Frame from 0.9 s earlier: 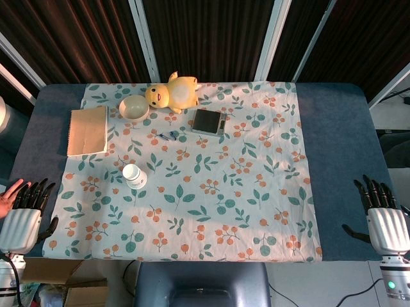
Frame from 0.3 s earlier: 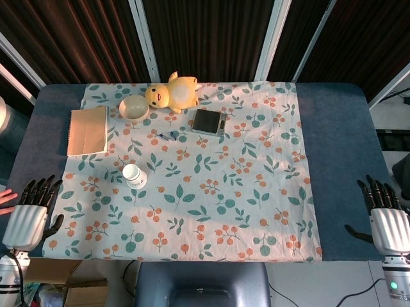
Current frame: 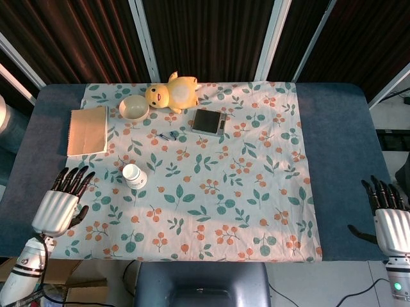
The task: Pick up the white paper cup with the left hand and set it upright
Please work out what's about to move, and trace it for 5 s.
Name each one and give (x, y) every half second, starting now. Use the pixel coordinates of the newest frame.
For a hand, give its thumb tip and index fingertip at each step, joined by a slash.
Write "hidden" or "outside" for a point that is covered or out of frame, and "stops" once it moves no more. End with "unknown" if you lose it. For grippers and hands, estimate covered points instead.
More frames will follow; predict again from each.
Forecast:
left robot hand: (87, 206)/(94, 172) (122, 192)/(133, 165) (137, 185)/(150, 164) (136, 183)/(149, 166) (135, 179)/(149, 165) (136, 179)/(147, 168) (136, 182)/(144, 167) (131, 186)/(137, 167) (129, 194)/(134, 167) (132, 198)/(142, 167) (143, 193)/(153, 162)

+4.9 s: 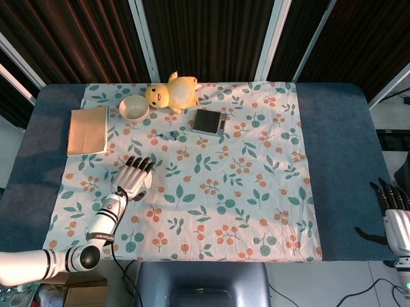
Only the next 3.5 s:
white paper cup: (138, 178) (138, 178) (139, 177) (134, 173) (129, 170) (127, 173) stops
left robot hand: (144, 193)/(154, 162) (138, 193)/(149, 162) (145, 185)/(152, 168) (137, 177)/(141, 160) (130, 173)/(131, 156) (129, 179)/(126, 157) (126, 182)/(117, 152) (108, 188)/(106, 154)

